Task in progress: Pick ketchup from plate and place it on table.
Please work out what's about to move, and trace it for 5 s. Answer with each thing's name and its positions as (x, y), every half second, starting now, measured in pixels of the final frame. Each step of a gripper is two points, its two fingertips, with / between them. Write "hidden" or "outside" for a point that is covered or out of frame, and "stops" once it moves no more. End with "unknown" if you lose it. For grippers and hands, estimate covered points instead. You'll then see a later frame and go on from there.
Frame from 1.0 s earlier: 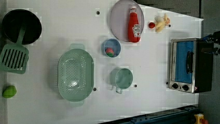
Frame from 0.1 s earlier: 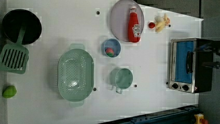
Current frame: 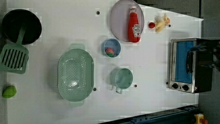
red ketchup bottle: (134, 26) (134, 26) (134, 26) (134, 26) (135, 26) (134, 26) (133, 25) (136, 23) (151, 22) (187, 24) (186, 48)
black robot gripper: (190, 50)/(199, 64) (161, 48)/(172, 57) (151, 40)/(163, 46) (142, 29)/(155, 31) (130, 28)/(142, 30) (126, 29)/(138, 31) (126, 27)/(136, 29) (128, 25)/(138, 27) (142, 23)/(153, 26) (177, 23)/(188, 27) (176, 47)/(187, 50)

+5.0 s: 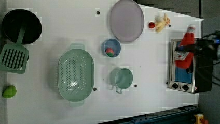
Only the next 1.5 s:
red ketchup bottle: (186, 50) (162, 64) (150, 66) (143, 69)
black robot gripper: (175, 49)/(186, 52) (154, 64)/(165, 66) (142, 66)/(153, 69) (149, 61)/(160, 65)

